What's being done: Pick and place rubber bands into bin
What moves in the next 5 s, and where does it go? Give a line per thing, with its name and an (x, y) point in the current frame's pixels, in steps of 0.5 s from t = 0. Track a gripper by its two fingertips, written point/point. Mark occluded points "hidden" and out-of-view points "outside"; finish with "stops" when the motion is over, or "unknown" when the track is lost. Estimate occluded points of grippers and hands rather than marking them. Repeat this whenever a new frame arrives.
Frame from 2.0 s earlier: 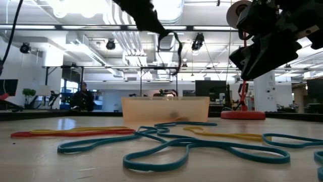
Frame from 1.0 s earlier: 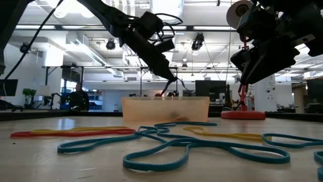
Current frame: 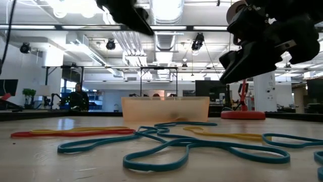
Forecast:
teal rubber band: (185, 124) (185, 124) (185, 124) (185, 124) (185, 124) (187, 124) (186, 103) (187, 68) (185, 75) (179, 105) (178, 113)
robot's left gripper: (153, 39)/(149, 36) (118, 14)/(111, 9) (100, 6)/(91, 2) (98, 6)/(89, 1) (99, 7)/(91, 2) (100, 7)/(91, 3) (100, 9)/(92, 5) (100, 9)/(92, 5) (100, 11)/(92, 8) (104, 16)/(96, 13) (106, 16)/(99, 14)
robot's right gripper: (224, 82)/(221, 83) (195, 95)/(192, 94) (188, 112)/(186, 110) (192, 122)/(191, 120) (193, 127)/(192, 126) (198, 130)/(198, 130) (193, 93)/(193, 93) (187, 50)/(187, 50) (183, 62)/(183, 62) (179, 84)/(179, 84) (181, 76)/(180, 78)

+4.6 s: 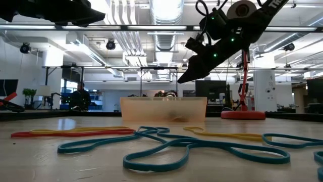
teal rubber band: (296, 141) (296, 141) (296, 141) (296, 141) (296, 141) (296, 141) (294, 138) (284, 122) (213, 94) (183, 82) (180, 86)
robot's left gripper: (105, 16)/(97, 14) (106, 16)/(99, 14) (107, 17)/(99, 15) (107, 16)/(100, 14) (109, 17)/(102, 16) (113, 22)/(106, 21) stops
robot's right gripper: (177, 83)/(178, 83) (184, 76)/(181, 78) (226, 74)/(219, 79) (263, 84)/(255, 87) (280, 133)/(269, 132) (283, 155)/(269, 151) (277, 152)/(276, 152) (247, 101)/(247, 101) (196, 52)/(196, 52) (185, 63)/(185, 63) (180, 68)/(180, 68)

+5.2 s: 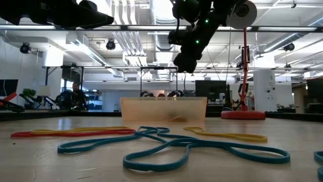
teal rubber band: (179, 88) (170, 112) (171, 117) stops
teal rubber band: (107, 141) (107, 141) (107, 141) (107, 141) (107, 141) (107, 141) (107, 141) (110, 140) (111, 138) (130, 120) (164, 78)
robot's left gripper: (113, 20)/(107, 19) (113, 21)/(107, 20) (123, 35)/(113, 36) (144, 79)/(132, 82) (157, 98)/(148, 100) (180, 99)/(173, 102) (166, 115)/(154, 117) (150, 124)/(139, 126) (142, 126)/(141, 126) (155, 95)/(155, 95) (172, 34)/(172, 34)
robot's right gripper: (179, 72)/(179, 72) (174, 82)/(175, 81) (180, 82)/(178, 80) (218, 47)/(213, 51) (239, 50)/(235, 52) (239, 50)/(235, 52) (239, 50)/(236, 51) (239, 50)/(236, 52) (239, 51)/(236, 52) (240, 52)/(237, 53) (240, 55)/(238, 56)

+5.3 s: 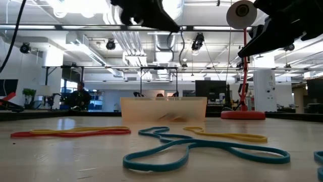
teal rubber band: (175, 57) (165, 74) (158, 89) (155, 112) (154, 117) (154, 117) (154, 117) (154, 117) hidden hidden hidden
robot's left gripper: (176, 30)/(176, 30) (166, 53)/(166, 53) (158, 64)/(158, 64) (154, 73)/(154, 75) (139, 87)/(133, 88) (136, 85)/(126, 86) (149, 107)/(138, 110) (162, 114)/(153, 119) (163, 110)/(159, 116) (161, 128)/(155, 134) (161, 122)/(153, 125)

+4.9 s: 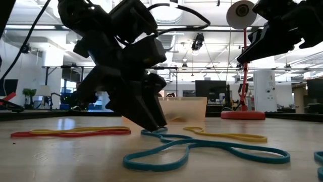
teal rubber band: (166, 135) (166, 135) (163, 135) (154, 136) (147, 138) (148, 138) (148, 138) (148, 138) (157, 136) (162, 117) (163, 79)
robot's left gripper: (158, 127)/(150, 131) (167, 108)/(164, 113) (166, 123)/(162, 129) (155, 124)/(148, 127) (155, 121)/(145, 122) (149, 105)/(138, 103) (146, 127)/(135, 127) (142, 134)/(137, 135) (145, 131)/(145, 131) (159, 97)/(159, 97) (163, 49)/(163, 49)

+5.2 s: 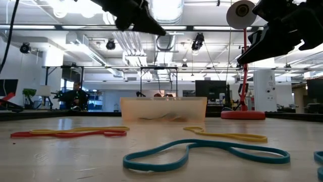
teal rubber band: (164, 62) (161, 71) (156, 85) (154, 99) (159, 116) stops
teal rubber band: (204, 154) (204, 154) (204, 154) (204, 154) (204, 154) (204, 154) (204, 154) (204, 154) (199, 149) (196, 143) (205, 135)
robot's left gripper: (162, 35)/(162, 35) (160, 38)/(160, 38) (158, 64)/(158, 64) (158, 74)/(158, 75) (145, 59)/(141, 58) (139, 45)/(133, 42) (135, 52)/(128, 49) (129, 44)/(122, 40) (126, 41)/(119, 38) stops
robot's right gripper: (239, 63)/(237, 63) (239, 63)/(238, 63) (239, 63)/(238, 63) (239, 63)/(237, 63) (235, 67)/(232, 67) (266, 91)/(258, 93) (232, 98)/(212, 102) (207, 152)/(187, 147) (214, 163)/(204, 158) (209, 160)/(209, 160) (201, 108)/(201, 108)

